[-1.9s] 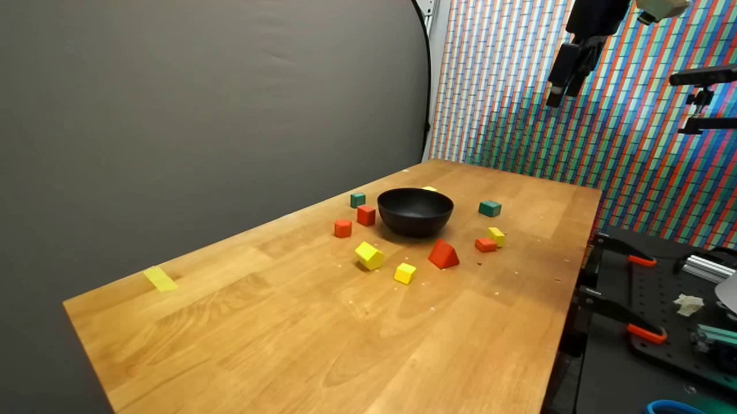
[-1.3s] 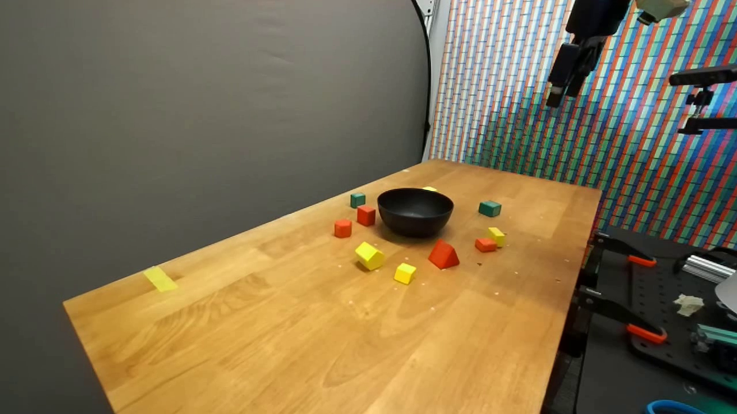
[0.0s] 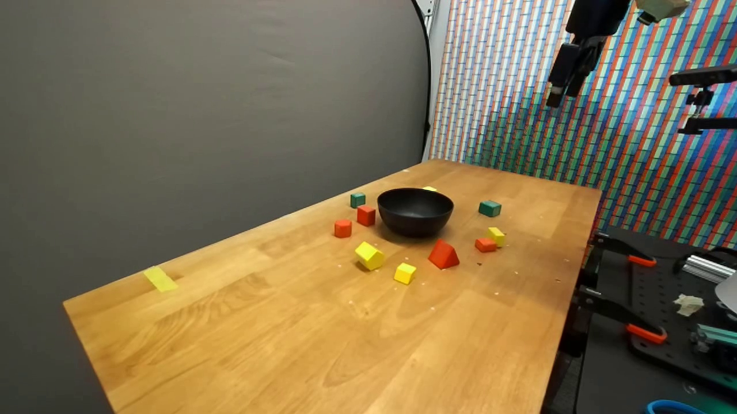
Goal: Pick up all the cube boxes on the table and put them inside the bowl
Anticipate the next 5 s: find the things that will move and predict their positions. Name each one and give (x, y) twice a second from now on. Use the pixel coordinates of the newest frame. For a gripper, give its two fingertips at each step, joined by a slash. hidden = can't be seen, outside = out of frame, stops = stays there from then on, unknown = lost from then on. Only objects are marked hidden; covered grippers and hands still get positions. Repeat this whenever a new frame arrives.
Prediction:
gripper: (569, 96)/(552, 106) (569, 96)/(552, 106) (569, 96)/(552, 106) (569, 96)/(552, 106) (569, 96)/(552, 106) (513, 103)/(504, 114) (463, 123)/(458, 130) (476, 163)/(476, 170) (467, 200)/(475, 210) (462, 219)/(474, 230) (456, 220)/(479, 232)

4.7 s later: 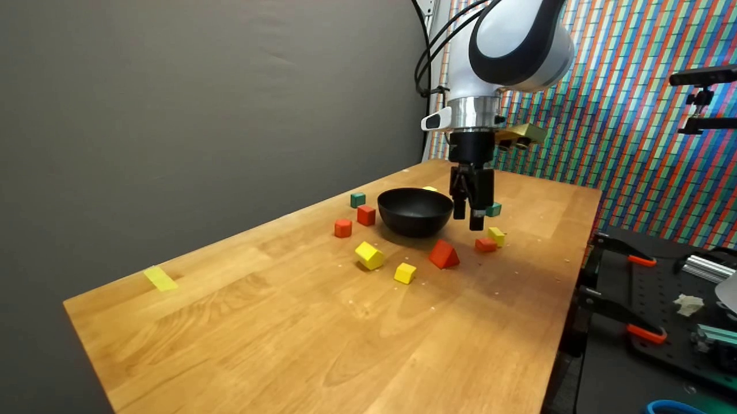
red wedge block: (443, 254) (443, 254) (443, 254) (443, 254) (443, 254) (441, 247) (435, 212) (428, 176) (424, 184) hidden (423, 217)
gripper: (459, 220)/(476, 230) (452, 217)/(474, 231) (445, 224)/(466, 240) (442, 235)/(464, 253) (437, 245)/(457, 263) (439, 254)/(448, 264) (426, 221)/(435, 231) (426, 167)/(431, 176) (423, 178)/(426, 188) (416, 158)/(413, 168) (407, 165)/(391, 175)

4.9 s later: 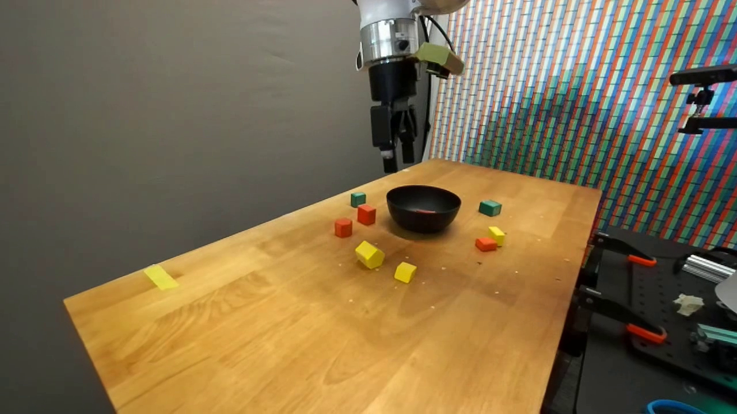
large yellow block: (370, 255) (370, 255) (370, 255) (370, 255) (370, 256) (377, 239) (395, 185) (426, 177) (417, 206) hidden hidden
gripper: (408, 163)/(393, 173) (419, 181)/(394, 189) (391, 208)/(356, 213) (392, 219)/(358, 227) (380, 246)/(351, 258) (377, 258)/(361, 265) (392, 191)/(378, 197) (434, 176)/(419, 180) (444, 172)/(418, 181) (442, 174)/(429, 186) (430, 218)/(420, 234)

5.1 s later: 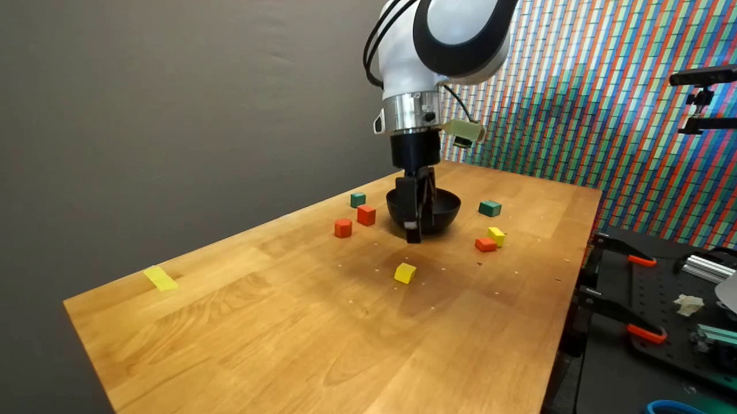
small yellow block: (405, 274) (405, 274) (405, 276) (409, 276) (409, 276) (409, 272) (413, 246) (425, 181) hidden hidden hidden
gripper: (427, 226)/(415, 242) (406, 267)/(391, 282) (393, 274)/(388, 278) (391, 266)/(389, 268) (407, 262)/(392, 275) (412, 271)/(402, 280) (408, 244)/(398, 249) (429, 180)/(418, 182) (431, 195)/(414, 200) (404, 162)/(375, 169) (392, 166)/(369, 178)

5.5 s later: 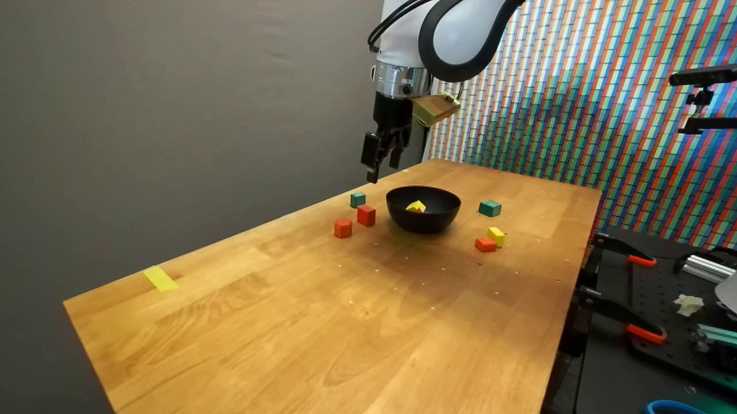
large yellow block: (416, 210) (415, 210) (411, 206) (391, 204) (403, 204) (422, 204) stops
small yellow block: hidden hidden hidden (407, 204) (407, 204) hidden (436, 213) stops
red cube: (366, 215) (366, 215) (366, 215) (366, 215) (364, 208) (368, 190) (394, 169) (420, 198) (415, 209) stops
black bowl: (423, 209) (422, 209) (417, 201) (409, 194) (419, 198) (434, 205) stops
gripper: (392, 168)/(372, 182) (388, 183)/(369, 193) (377, 199)/(358, 209) (372, 210)/(363, 214) (372, 208)/(365, 211) (366, 178)/(358, 180) (399, 160)/(390, 160) (428, 196)/(419, 197) (430, 181)/(407, 183) (402, 141)/(374, 141) (390, 149)/(362, 150)

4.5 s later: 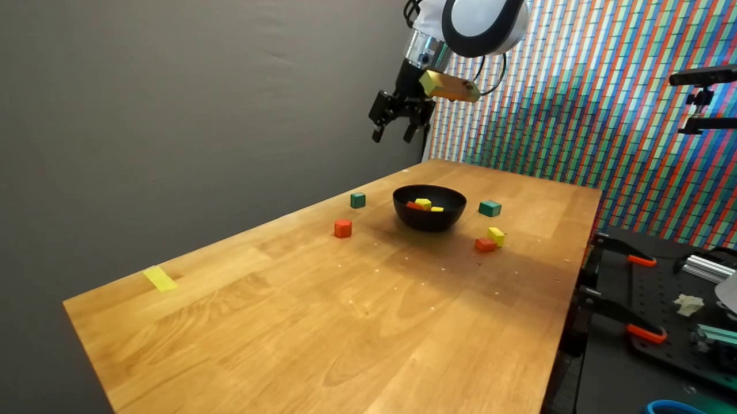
green cube: (358, 200) (358, 200) (358, 200) (358, 200) (358, 200) (358, 200) (360, 199) (363, 198) (363, 198) (365, 194) (372, 181)
gripper: (404, 141)/(376, 141) (390, 149)/(361, 149) (390, 158)/(366, 164) (383, 168)/(361, 174) (368, 179)/(343, 183) (366, 195)/(343, 200) (362, 194)/(354, 197) (363, 182)/(360, 182) (374, 184)/(356, 188) (374, 192)/(348, 198) (370, 201)/(358, 204)

